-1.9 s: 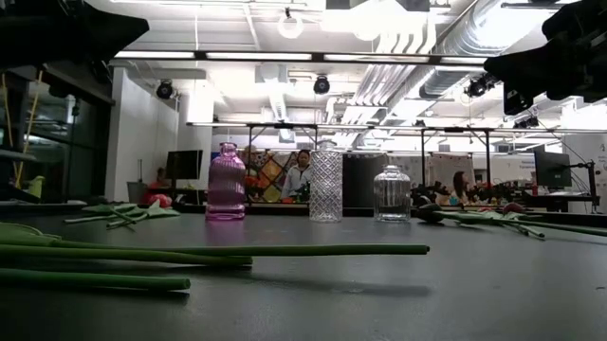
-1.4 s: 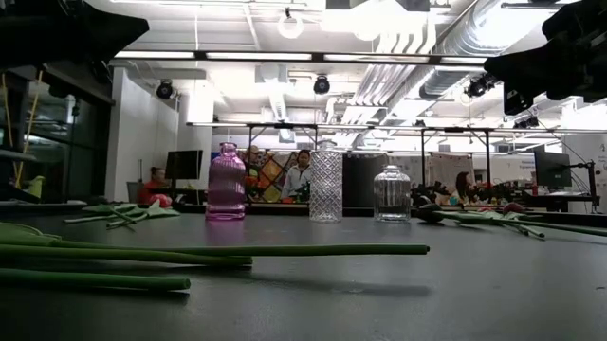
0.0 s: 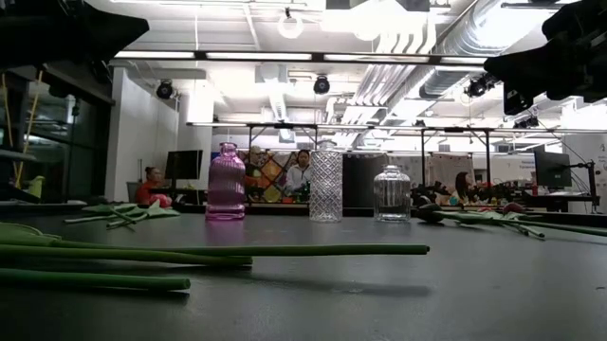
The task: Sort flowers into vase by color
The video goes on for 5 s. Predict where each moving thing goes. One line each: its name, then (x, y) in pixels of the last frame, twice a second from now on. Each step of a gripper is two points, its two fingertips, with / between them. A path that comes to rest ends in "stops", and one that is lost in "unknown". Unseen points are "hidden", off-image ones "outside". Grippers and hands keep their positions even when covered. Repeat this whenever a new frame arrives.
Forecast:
left gripper: (148, 27)/(145, 21) (148, 27)/(145, 21) (148, 27)/(145, 21) (148, 27)/(145, 20) (155, 1)/(152, 0) (166, 112)/(176, 109) (129, 192)/(150, 188) (129, 185)/(147, 180) (130, 177)/(144, 173) (130, 170)/(141, 166) (129, 172)/(146, 166)

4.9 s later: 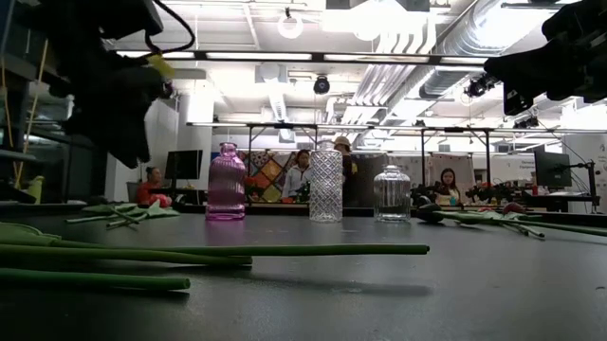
dark purple tulip: (112, 210) (112, 210) (112, 210) (112, 210) (112, 210) (113, 210) (119, 210) (118, 210) (118, 210) (120, 205) (135, 176)
left gripper: (134, 168)/(148, 161) (108, 190)/(140, 184) (121, 201)/(142, 186) (109, 215)/(131, 204) (107, 219)/(131, 208) (114, 216)/(134, 205) (118, 214)/(135, 204) (122, 214)/(135, 207) (126, 214)/(135, 211) (131, 208)/(137, 207) (143, 176)/(148, 174)

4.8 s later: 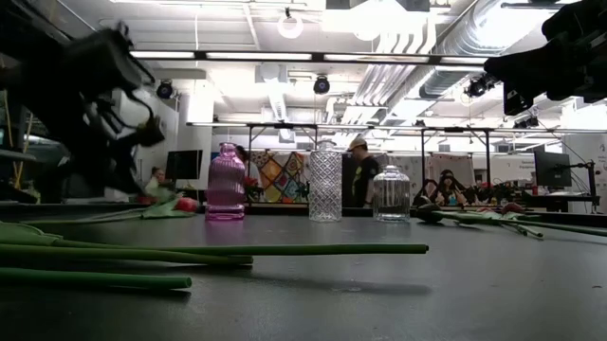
dark purple tulip: (129, 193) (144, 150) (188, 38) (227, 33) (243, 36) (247, 52) (250, 68) (244, 91) (232, 105) stops
pink ribbed glass vase: (226, 184) (226, 184) (226, 184) (226, 184) (226, 184) (226, 184) (226, 184) (222, 184) (213, 183) stops
left gripper: (138, 194)/(143, 192) (151, 149)/(156, 146) (190, 35)/(190, 30) (229, 40)/(229, 35) (245, 39)/(244, 35) (248, 55)/(248, 52) (252, 72)/(251, 68) (244, 96)/(243, 92) (233, 107)/(232, 102) (224, 108)/(229, 97) (212, 92)/(216, 74)

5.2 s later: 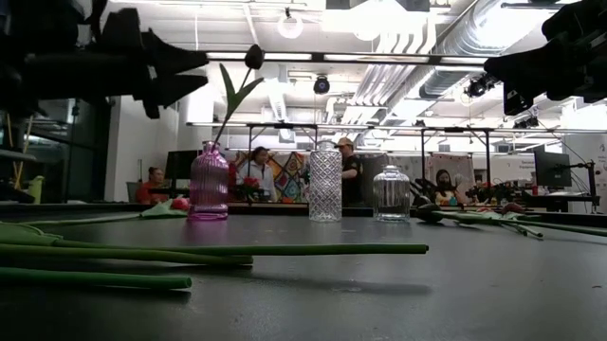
dark purple tulip: (493, 220) (493, 220) (493, 220) (493, 220) (493, 220) (493, 220) (493, 220) (493, 220) (475, 203) (396, 114) (306, 30)
short clear ribbed glass vase: (392, 195) (392, 195) (392, 195) (392, 195) (392, 195) (392, 195) (392, 195) (392, 195) (389, 195) (378, 195) (378, 195)
left gripper: (208, 81)/(209, 60) (244, 40)/(232, 14) outside outside outside outside outside outside outside outside outside
right gripper: (484, 67)/(487, 60) (484, 67)/(487, 60) (484, 64)/(487, 57) (487, 6)/(488, 0) (397, 74)/(398, 68) (459, 154)/(462, 151) (471, 205)/(492, 198) (463, 224)/(484, 215) (462, 209)/(466, 207) (394, 116)/(396, 112) (303, 31)/(301, 25)

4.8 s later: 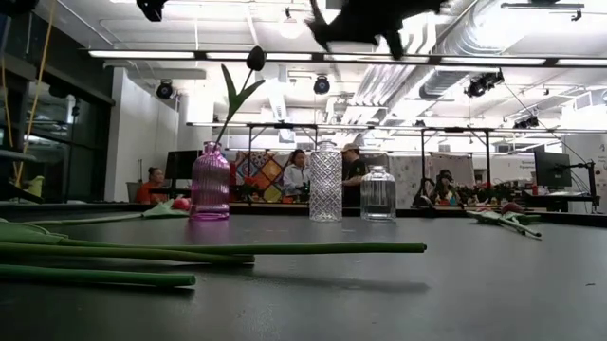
dark purple tulip: (322, 34) (281, 23) (253, 19) (247, 33) (241, 35) (234, 35) (230, 36) (229, 39) (228, 54) (225, 74) (217, 90)
right gripper: (317, 39)/(315, 33) (281, 18)/(280, 13) (255, 10)/(254, 5) (247, 25)/(246, 21) (240, 28)/(240, 24) (233, 27)/(232, 22) (228, 28)/(227, 24) (227, 33)/(226, 28) (222, 44)/(221, 39) (221, 57)/(218, 51) (238, 59)/(227, 49)

